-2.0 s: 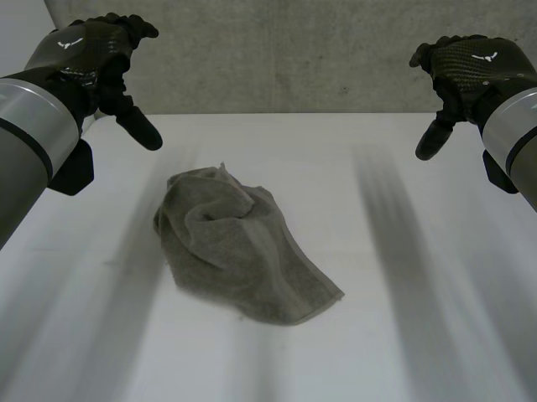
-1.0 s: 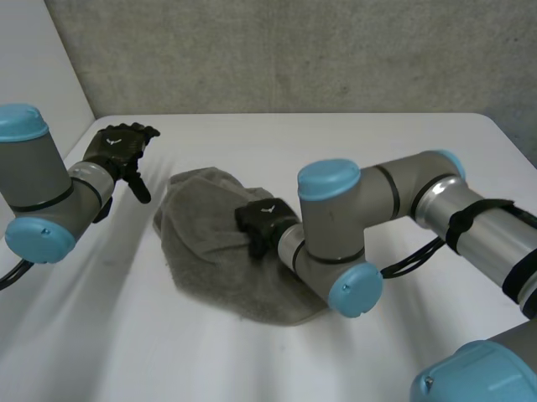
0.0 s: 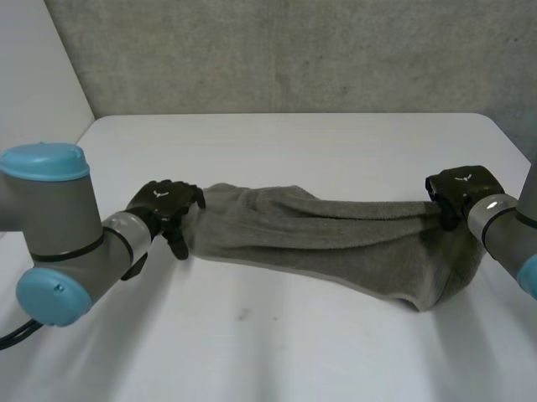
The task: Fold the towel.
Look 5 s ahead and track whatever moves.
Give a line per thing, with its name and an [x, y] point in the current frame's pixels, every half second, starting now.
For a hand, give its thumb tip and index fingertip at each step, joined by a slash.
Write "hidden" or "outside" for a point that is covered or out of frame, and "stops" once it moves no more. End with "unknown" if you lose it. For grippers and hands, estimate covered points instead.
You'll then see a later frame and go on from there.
gray towel: [339, 239] [341, 240] [340, 240] [337, 240] [331, 235] [310, 240] [309, 241] [309, 241] [312, 233] [316, 226] [319, 218]
left robot hand: [183, 255]/[202, 205] [192, 258]/[214, 212] [193, 254]/[214, 217] [188, 244]/[207, 220] [172, 239]/[188, 220] [166, 247]/[179, 232] [159, 243]/[173, 228] [160, 245]/[174, 229] [149, 233]/[161, 217] [137, 222]/[147, 204] [126, 211]/[134, 191]
right robot hand: [449, 226]/[435, 201] [451, 232]/[436, 207] [452, 232]/[438, 208] [453, 229]/[439, 206] [449, 198]/[433, 178] [423, 194]/[404, 137] [436, 282]/[404, 229] [446, 283]/[425, 246] [470, 242]/[449, 208] [494, 200]/[474, 169] [519, 159]/[498, 131]

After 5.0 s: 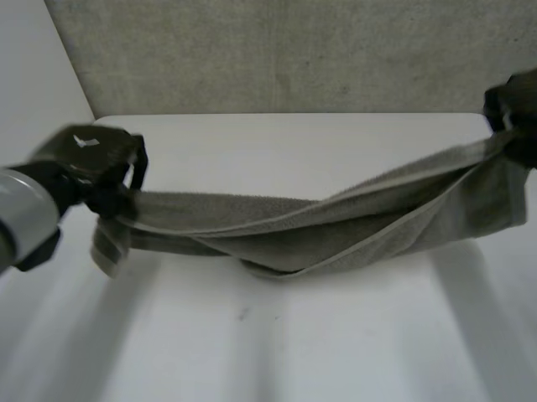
gray towel: [319, 218] [282, 209] [269, 158] [273, 202] [279, 230] [284, 248] stops
left robot hand: [126, 211]/[134, 191] [129, 159]/[138, 141] [143, 165]/[151, 148] [147, 233]/[157, 216] [143, 263]/[155, 248] [138, 282]/[152, 267] [144, 299]/[165, 265] [153, 315]/[180, 258] [162, 332]/[196, 250] [142, 311]/[167, 254] [123, 291]/[138, 257]
right robot hand: [519, 159]/[498, 131] [463, 128]/[444, 107] [428, 155]/[410, 137] [421, 242]/[401, 219] [440, 269]/[417, 244] [464, 277]/[437, 252] [462, 278]/[436, 252] [454, 278]/[428, 250] [446, 277]/[421, 248] [450, 272]/[425, 243] [454, 267]/[430, 238]

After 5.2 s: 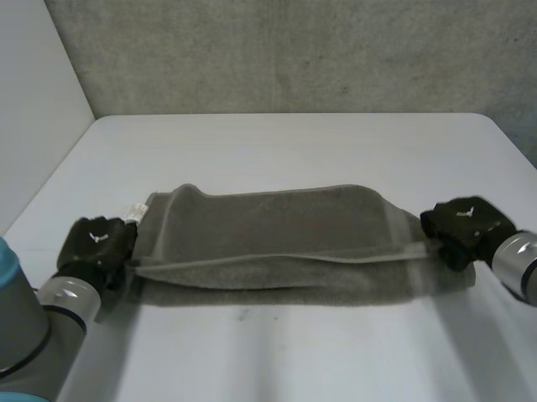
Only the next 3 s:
gray towel: [283, 249] [276, 232] [267, 182] [258, 106] [268, 145] [277, 185] [285, 216]
left robot hand: [115, 283]/[127, 259] [81, 258]/[100, 237] [112, 152]/[125, 138] [117, 110]/[128, 92] [130, 135]/[140, 118] [142, 160]/[152, 143] [152, 180]/[161, 163]
right robot hand: [456, 265]/[431, 236] [486, 232]/[453, 206] [433, 142]/[415, 124] [418, 120]/[403, 98] [420, 147]/[406, 125] [421, 173]/[408, 153] [422, 194]/[410, 174]

